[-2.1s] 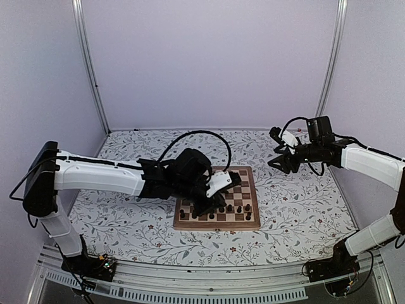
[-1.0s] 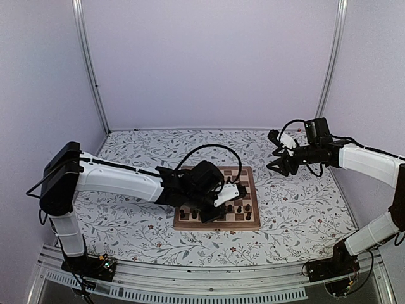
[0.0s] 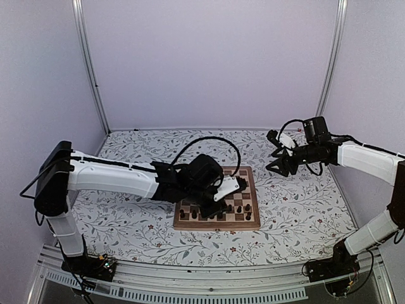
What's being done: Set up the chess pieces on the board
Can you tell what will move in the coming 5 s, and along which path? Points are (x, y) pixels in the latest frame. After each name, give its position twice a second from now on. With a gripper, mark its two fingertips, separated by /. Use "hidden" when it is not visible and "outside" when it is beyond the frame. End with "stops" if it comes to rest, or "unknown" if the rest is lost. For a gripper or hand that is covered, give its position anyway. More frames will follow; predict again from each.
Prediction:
dark chess pawn: hidden (237, 184) (237, 184) (238, 184) (238, 184) (237, 184) (231, 162) (225, 163) (223, 165) (222, 165) (214, 165)
robot's left gripper: (224, 199)/(227, 210) (216, 149)/(226, 160) (205, 147)/(215, 157) (206, 147)/(216, 157) (207, 150)/(216, 160) (204, 148)/(215, 158) (208, 148)/(214, 152) (218, 159)/(221, 161) (219, 163)/(222, 165) (220, 165)/(221, 166) (215, 156)/(216, 157)
robot's right gripper: (267, 168)/(273, 155) (250, 171)/(252, 162) (241, 188)/(243, 178) (241, 189)/(242, 181) (240, 189)/(241, 182) (240, 188)/(240, 185) (232, 160)/(232, 158) (227, 165)/(226, 162) (224, 168)/(224, 165) (224, 170)/(223, 165) (255, 164)/(256, 156)

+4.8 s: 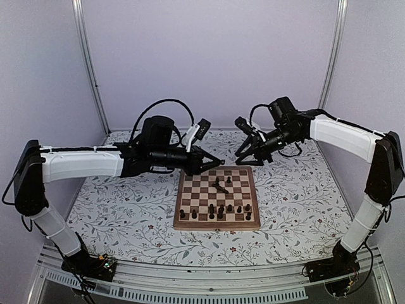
dark chess pawn: (221, 162) (200, 170) hidden hidden hidden hidden (203, 208) stops
robot's left gripper: (218, 161)/(219, 162) (198, 169)/(200, 170) (197, 199)/(198, 201) (201, 208)/(202, 210) (201, 208)/(203, 210) (201, 207)/(204, 212) (203, 192)/(209, 200) (215, 168)/(223, 174) (215, 174)/(220, 177) (215, 178)/(219, 181) (216, 175)/(218, 177)
robot's right gripper: (238, 163)/(237, 155) (262, 176)/(265, 165) (262, 169)/(266, 157) (262, 170)/(266, 158) (262, 170)/(266, 158) (262, 171)/(266, 159) (262, 173)/(266, 161) stops

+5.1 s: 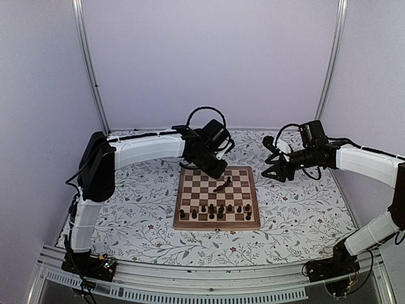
dark chess bishop: hidden (206, 174) (209, 202) hidden hidden hidden hidden (231, 215) stops
robot's left gripper: (216, 171)/(218, 173) (205, 170)/(207, 171) (210, 198)/(212, 201) (232, 207)/(234, 209) (235, 209)/(236, 211) (233, 212)/(235, 215) (231, 212)/(234, 218) (235, 205)/(239, 213) (211, 156)/(217, 162) (182, 151)/(190, 154) (183, 142)/(191, 145)
robot's right gripper: (262, 174)/(266, 162) (262, 175)/(266, 163) (262, 176)/(266, 165) (262, 177)/(266, 165) (262, 177)/(266, 165) (262, 177)/(266, 165) (262, 177)/(266, 165) (262, 178)/(266, 166) (257, 169)/(260, 159) (231, 178)/(234, 170) (229, 181)/(232, 174)

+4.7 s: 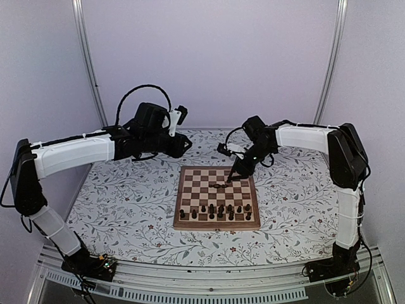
dark chess pawn: (228, 180) (228, 180) (221, 185) (207, 196) (192, 206) stops
robot's left gripper: (183, 142)/(190, 145) (183, 142)/(191, 145) (183, 142)/(191, 145) (160, 124)/(169, 125) (154, 119)/(163, 119) (154, 118)/(163, 118) (154, 118)/(163, 119) (155, 119)/(164, 120) (163, 126)/(172, 127) (167, 131)/(176, 132) (169, 131)/(177, 132)
robot's right gripper: (230, 179)/(233, 172) (228, 181)/(231, 176) (226, 177)/(227, 176) (193, 182)/(193, 180) (189, 207)/(189, 205) (190, 208)/(191, 206) (193, 209)/(193, 206) (195, 206)/(195, 198) (216, 180)/(218, 173) (225, 188)/(227, 181) (223, 190)/(224, 184)

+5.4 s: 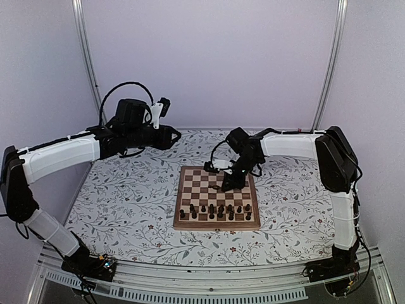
dark chess pawn: (215, 187) (217, 179) (218, 173) (219, 174) (219, 174) (220, 175) (215, 174) (201, 173) (182, 194) (182, 203) (184, 207)
small dark chess piece: (224, 188) (226, 181) stops
robot's left gripper: (172, 134)/(180, 136) (196, 148)/(202, 148) (211, 169)/(215, 168) (213, 172)/(217, 171) (212, 172)/(217, 170) (215, 173)/(219, 172) (218, 175)/(219, 174) (199, 171)/(200, 171) (178, 193)/(179, 194) (184, 205)/(185, 206) (184, 206)/(187, 208)
robot's right gripper: (223, 190)/(224, 189) (231, 177)/(231, 176) (229, 179)/(229, 177) (229, 179)/(230, 178) (229, 179)/(229, 178) (229, 180)/(229, 179) stops

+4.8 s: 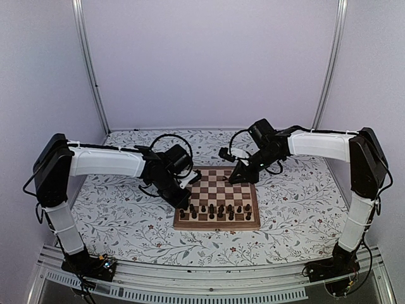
small dark chess piece: (227, 179) (227, 179) (228, 175) (217, 163) (214, 163) (215, 168) (215, 171) (214, 175) (215, 167) (212, 132) (219, 132)
robot's left gripper: (185, 206)/(187, 207) (183, 204)/(188, 207) (198, 164)/(205, 169) (201, 160)/(205, 161) (206, 163)/(209, 164) (209, 170)/(212, 171) (210, 174)/(213, 175) (213, 177)/(214, 177) (212, 168)/(214, 169) (208, 134)/(210, 135) (215, 136)/(217, 136)
robot's right gripper: (231, 182)/(231, 180) (231, 182)/(231, 181) (231, 179)/(231, 177) (221, 167)/(221, 165) (217, 167)/(217, 165) (219, 172)/(219, 169) (218, 174)/(218, 171) (216, 178)/(216, 176) (219, 171)/(220, 159) (224, 134)/(226, 131) (224, 126)/(223, 126)

